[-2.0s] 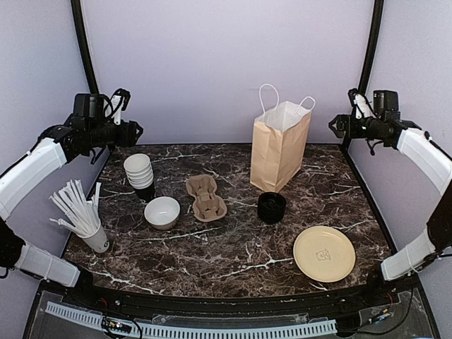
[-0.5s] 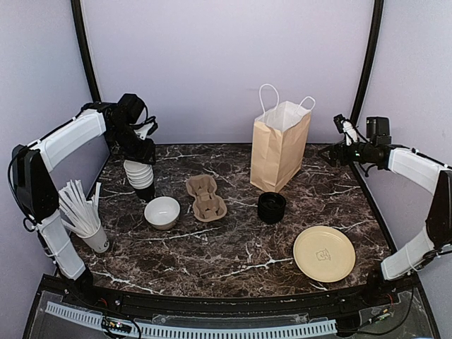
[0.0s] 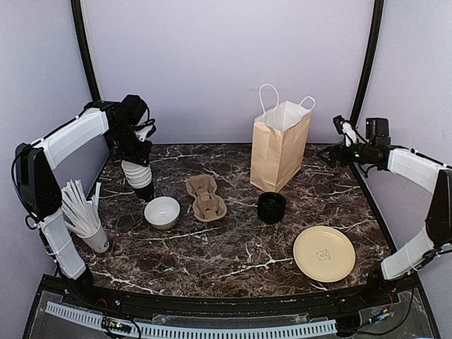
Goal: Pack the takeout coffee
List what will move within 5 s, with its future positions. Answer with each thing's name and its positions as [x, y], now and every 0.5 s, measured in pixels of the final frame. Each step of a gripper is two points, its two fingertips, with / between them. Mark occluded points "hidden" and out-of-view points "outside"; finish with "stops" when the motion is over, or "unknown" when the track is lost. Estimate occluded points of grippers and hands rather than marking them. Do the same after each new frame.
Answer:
black paper coffee cup: [138, 172] [138, 172] [141, 172] [140, 173] [138, 173] [138, 173] [138, 172] [132, 166] [136, 158] [126, 153] [122, 141]
stack of paper cups: [139, 179] [139, 179] [142, 178] [140, 179] [139, 179] [139, 179] [138, 179] [133, 172] [137, 164] [131, 166] [129, 165]
robot's left gripper: [143, 164]/[148, 165] [145, 162]/[147, 163] [143, 161]/[149, 163] [144, 159]/[152, 162] [144, 163]/[149, 165] [145, 164]/[147, 165] [145, 166]/[146, 166] [140, 155]/[141, 156] [143, 147]/[144, 147] [133, 147]/[133, 147] [126, 134]/[127, 135]

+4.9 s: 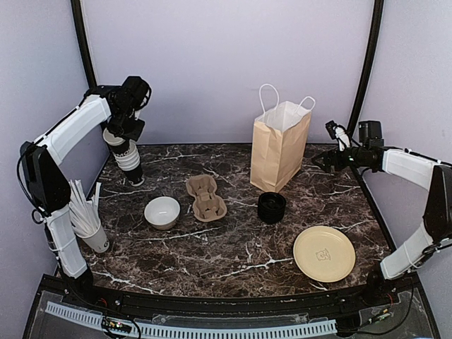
black paper coffee cup: [120, 144] [128, 129] [222, 172] [233, 217] [231, 235] stops
robot's left gripper: [127, 136]/[127, 136] [139, 126]/[140, 126] [222, 160]/[222, 161] [235, 221]/[235, 222] [235, 234]/[235, 237] [235, 228]/[236, 241] [204, 141]/[221, 158] [193, 142]/[213, 154] [191, 135]/[212, 146] stops
robot's right gripper: [313, 160]/[327, 153] [312, 160]/[327, 153] [313, 161]/[327, 153] [312, 162]/[326, 154] [311, 163]/[325, 154] [307, 165]/[319, 155] [289, 187]/[291, 170] [275, 208]/[273, 197] [278, 214]/[276, 206] [278, 214]/[277, 210] [277, 209]/[277, 207]

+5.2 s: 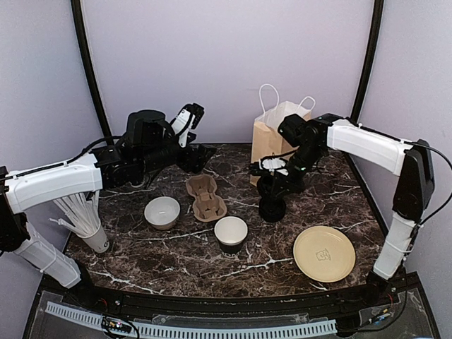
black plastic lid: [270, 187] [274, 191] [267, 172] [256, 151] [258, 149] [259, 148] [259, 148] [258, 149] [251, 159] [238, 182] [231, 209]
robot's left gripper: [196, 137]/[215, 150] [204, 149]/[221, 166] [210, 151]/[227, 173] [212, 143]/[230, 177] [232, 143]/[252, 178] [238, 140]/[258, 171] [244, 138]/[262, 166] [247, 140]/[262, 163] [245, 132]/[260, 154] [222, 184]/[232, 204] [222, 203]/[231, 222]
robot's right gripper: [273, 198]/[273, 196] [278, 198]/[278, 196] [270, 186]/[270, 185] [263, 157]/[262, 156] [267, 154]/[265, 153] [270, 154]/[267, 153] [269, 154]/[267, 153] [270, 155]/[264, 152] [285, 155]/[285, 146] [281, 160]/[287, 152] [273, 179]/[277, 173]

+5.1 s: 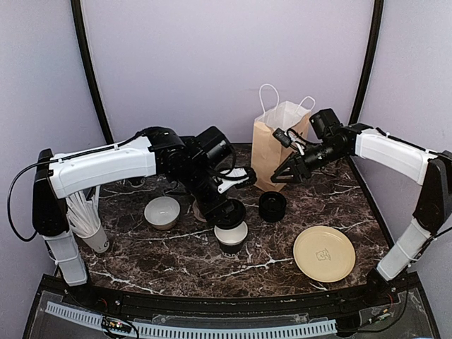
black plastic lid: [230, 213] [230, 220] [231, 226] [232, 228] [233, 230] [233, 230] [232, 229] [232, 229] stops
robot's left gripper: [223, 204]/[232, 223] [222, 213]/[230, 232] [224, 216]/[232, 235] [226, 216]/[234, 235] [229, 216]/[239, 242] [223, 190]/[236, 218] [215, 210]/[231, 220] [218, 221]/[231, 227] [221, 224]/[230, 227] [220, 223]/[228, 226] [213, 226]/[230, 232]
robot's right gripper: [272, 180]/[276, 174] [273, 183]/[276, 176] [273, 184]/[276, 176] [273, 184]/[276, 176] [273, 186]/[276, 179] [273, 185]/[277, 179] [270, 218]/[273, 220] [251, 231]/[252, 233] [247, 233]/[249, 235] [246, 232]/[248, 233] [248, 207]/[251, 208]

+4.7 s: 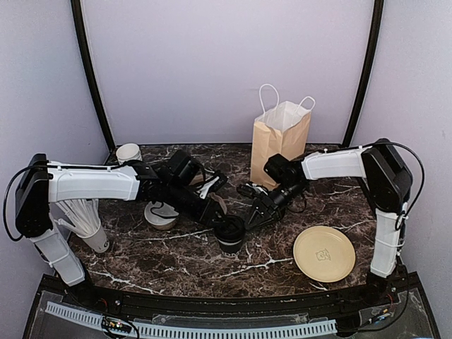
robot's left gripper: [219, 223]/[227, 226] [211, 225]/[230, 232] [206, 211]/[228, 219] [192, 228]/[205, 224] [207, 233]/[216, 229] [211, 234]/[218, 232] [214, 229]/[218, 228] [214, 229]/[219, 227] [216, 231]/[218, 231] [206, 229]/[214, 227] [199, 225]/[210, 224]
robot's right gripper: [246, 227]/[248, 229] [248, 206]/[251, 207] [248, 205]/[251, 205] [247, 210]/[248, 210] [245, 213]/[247, 213] [245, 217]/[247, 217] [245, 219]/[246, 219] [244, 220]/[246, 221] [243, 221]/[245, 222] [240, 214]/[242, 214] [240, 211]/[243, 210]

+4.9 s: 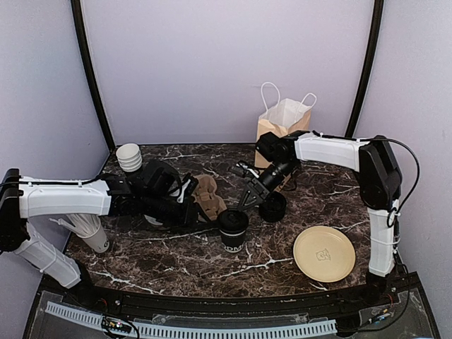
robot's left gripper: [200, 225]/[210, 224] [202, 221]/[215, 220] [208, 213]/[221, 212] [212, 213]/[222, 211] [210, 218]/[220, 216] [210, 217]/[220, 214] [213, 221]/[222, 218] [215, 221]/[222, 219] [214, 224]/[219, 222] [205, 223]/[214, 222] [201, 187]/[219, 192]
robot's right gripper: [239, 210]/[242, 209] [242, 211]/[245, 209] [255, 222]/[258, 218] [251, 232]/[253, 231] [256, 216]/[259, 216] [254, 231]/[256, 232] [250, 232]/[252, 233] [249, 232]/[252, 234] [248, 229]/[252, 230] [248, 217]/[251, 216] [252, 202]/[256, 197]

